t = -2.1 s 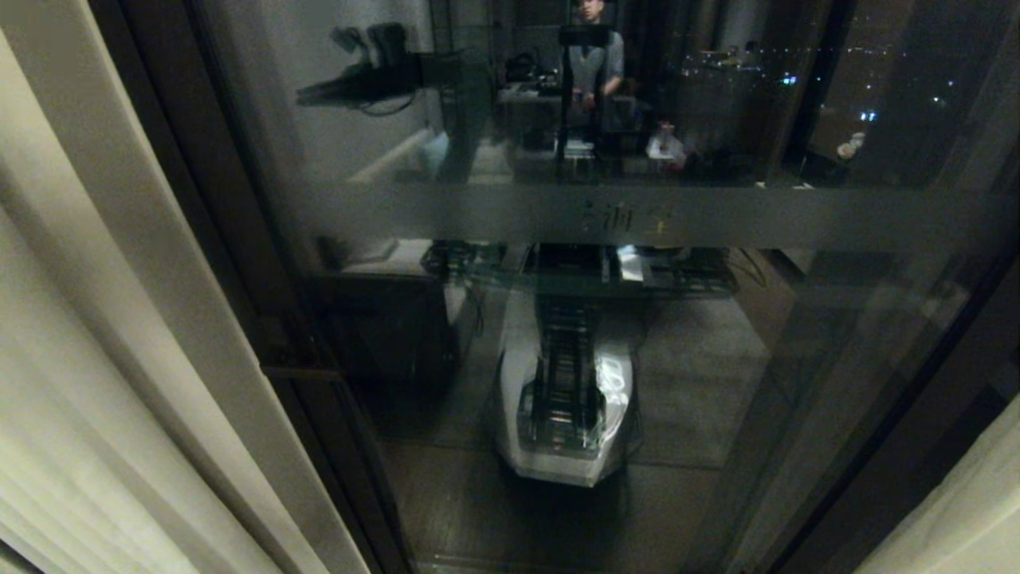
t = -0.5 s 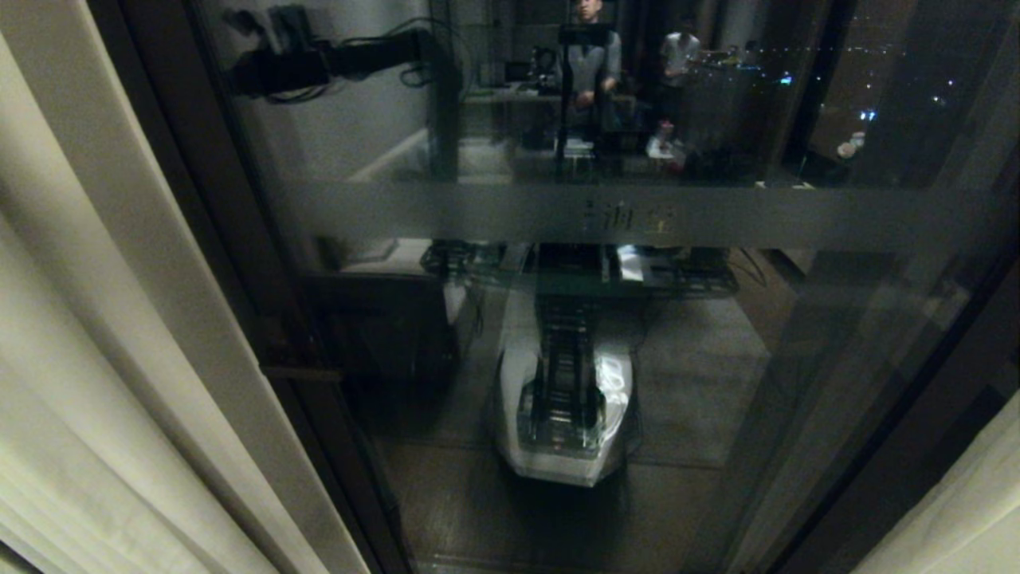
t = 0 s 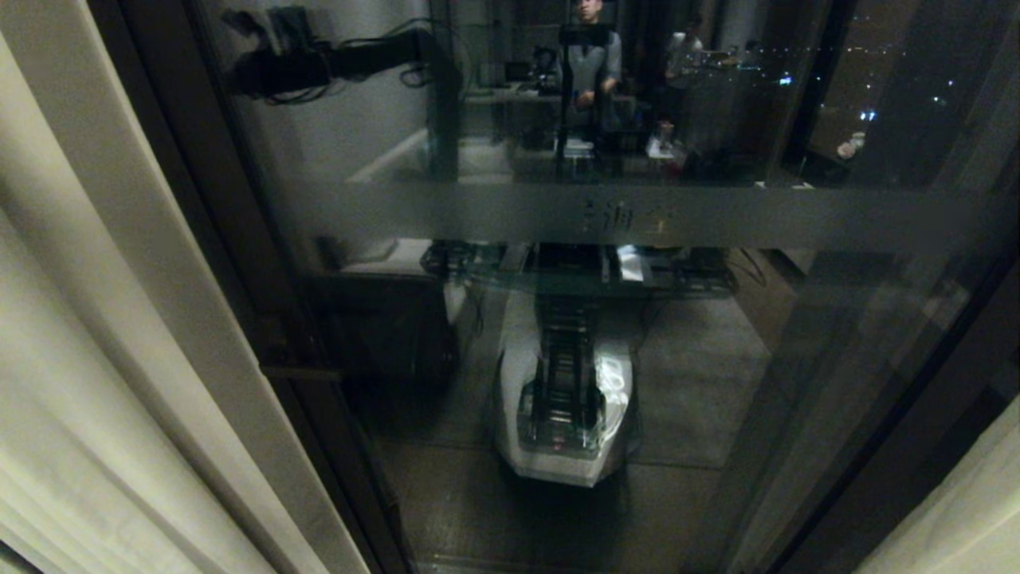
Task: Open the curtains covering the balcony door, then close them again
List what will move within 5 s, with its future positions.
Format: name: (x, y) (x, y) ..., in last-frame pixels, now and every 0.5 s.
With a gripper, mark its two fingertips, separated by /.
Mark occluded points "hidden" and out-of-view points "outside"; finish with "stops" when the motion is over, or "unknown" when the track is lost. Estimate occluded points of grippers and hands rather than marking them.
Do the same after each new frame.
sheer white curtain panel: (99, 391) (99, 389) (99, 386) (101, 384) (107, 375) (125, 353) (140, 341) (154, 329) (151, 328) stops
sheer white curtain panel: (966, 517) (966, 517) (966, 517) (966, 517) (966, 517) (966, 517) (966, 517) (966, 517) (963, 513) (943, 476) (917, 409)
left gripper: outside outside outside outside outside (24, 107)/(24, 100) (71, 122)/(69, 114) (122, 141)/(119, 133) (134, 140)/(131, 132) (141, 146)/(138, 138) (144, 150)/(141, 142)

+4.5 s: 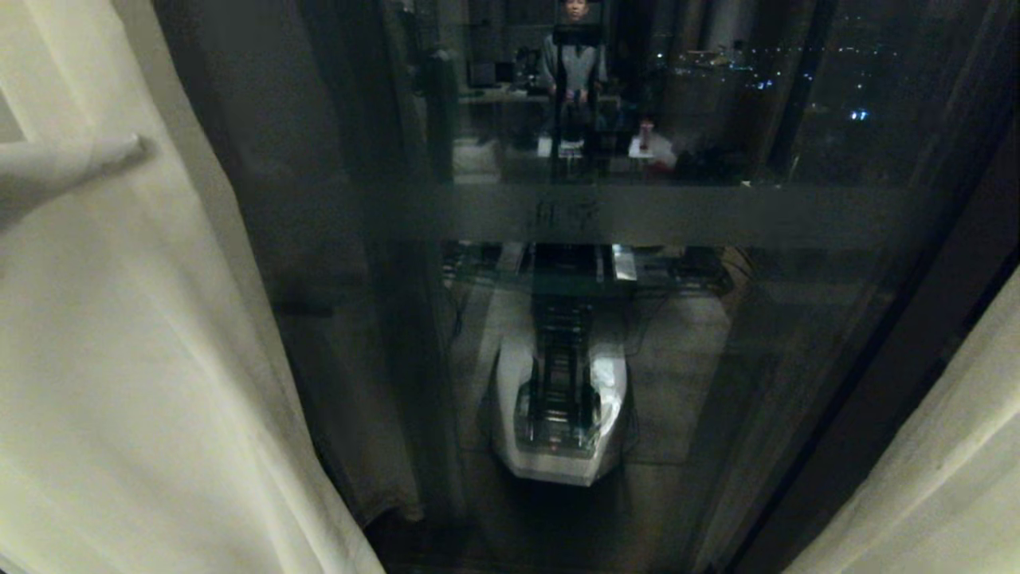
sheer white curtain panel: (142, 327) (146, 328) (150, 328) (151, 327) (145, 328) (140, 330) (123, 347) (140, 333) (138, 349) (136, 366) (159, 335)
sheer white curtain panel: (942, 474) (915, 404) (888, 335) (836, 306) (762, 285) (678, 276) (614, 271) (646, 272) (634, 269) (622, 265) (658, 269)
left gripper: (142, 147)/(139, 139) (144, 151)/(141, 143) (147, 155)/(143, 147) (132, 163)/(129, 155) (127, 166)/(124, 158) (118, 164)/(115, 156) (98, 153)/(95, 145) (60, 140)/(57, 131) (57, 141)/(53, 130) (53, 142)/(48, 129) (115, 116)/(110, 102)

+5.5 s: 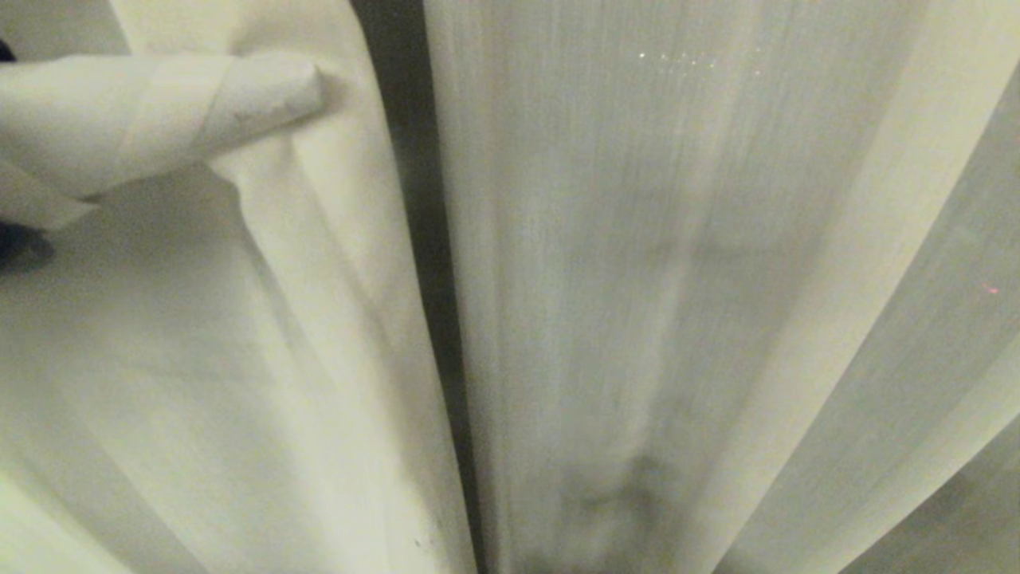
sheer white curtain panel: (210, 303) (275, 288) (292, 288) (236, 304) (160, 334) (136, 339) (114, 373) (105, 399) (99, 410) (104, 403) (104, 396)
sheer white curtain panel: (736, 282) (784, 286) (801, 287) (744, 279) (666, 269) (633, 269) (593, 268) (576, 269) stops
left gripper: (320, 89)/(316, 73) (523, 93)/(517, 79) (575, 111)/(565, 97) (417, 121)/(403, 104) (181, 137)/(169, 121) (102, 191)/(85, 178) (80, 205)/(61, 197) (85, 231)/(38, 224) (32, 233)/(6, 231) outside outside

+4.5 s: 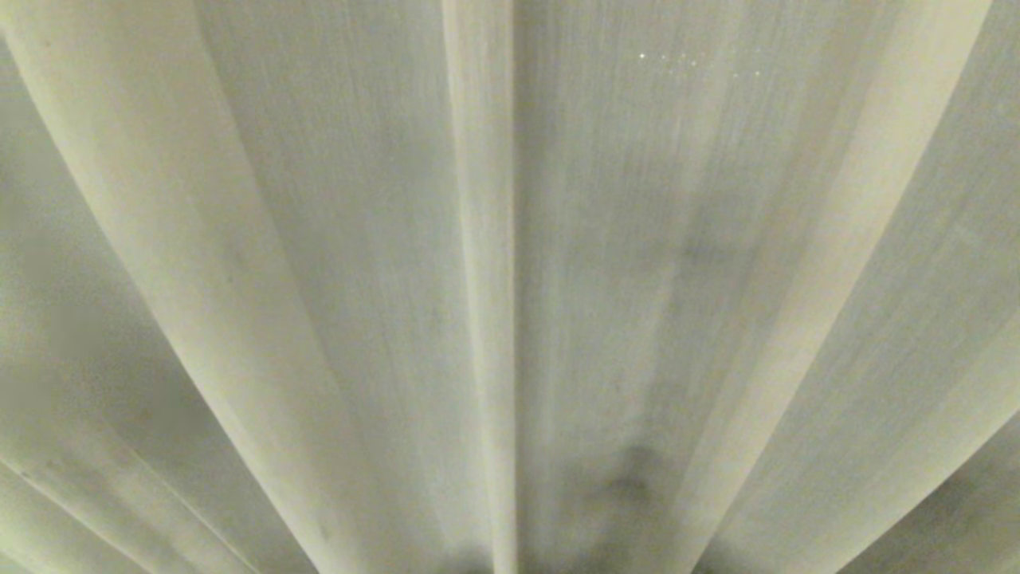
left gripper: outside outside outside outside (67, 557)/(57, 547) (95, 564)/(84, 553) (88, 572)/(80, 568) outside outside outside outside

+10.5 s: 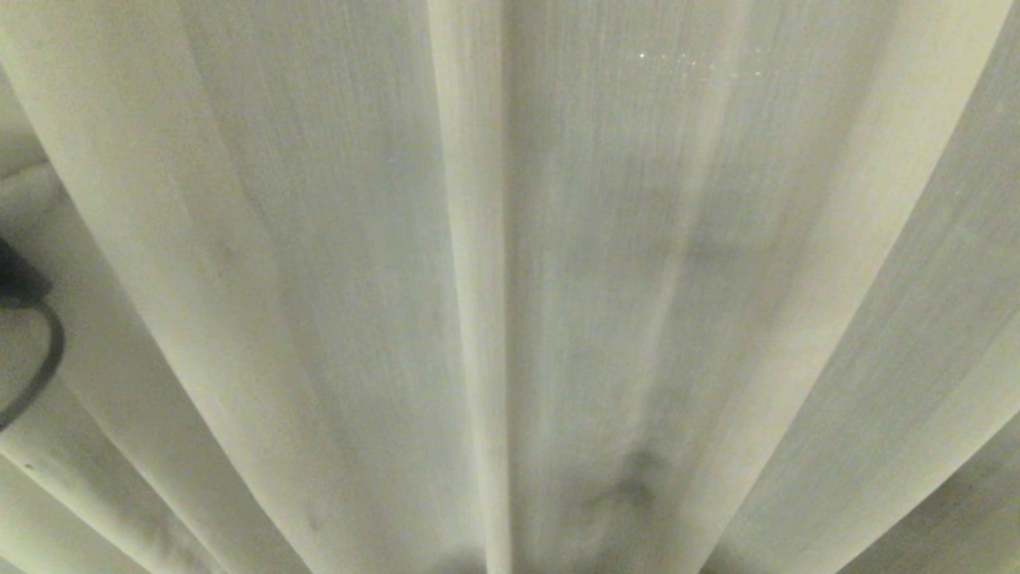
sheer white curtain panel: (99, 403) (85, 439) (72, 475) (65, 508) (57, 529) (49, 533) hidden hidden hidden hidden hidden
sheer white curtain panel: (574, 269) (556, 272) (538, 275) (525, 278) (517, 283) (513, 284) (512, 285) (510, 287) (510, 287) (513, 286) (518, 284)

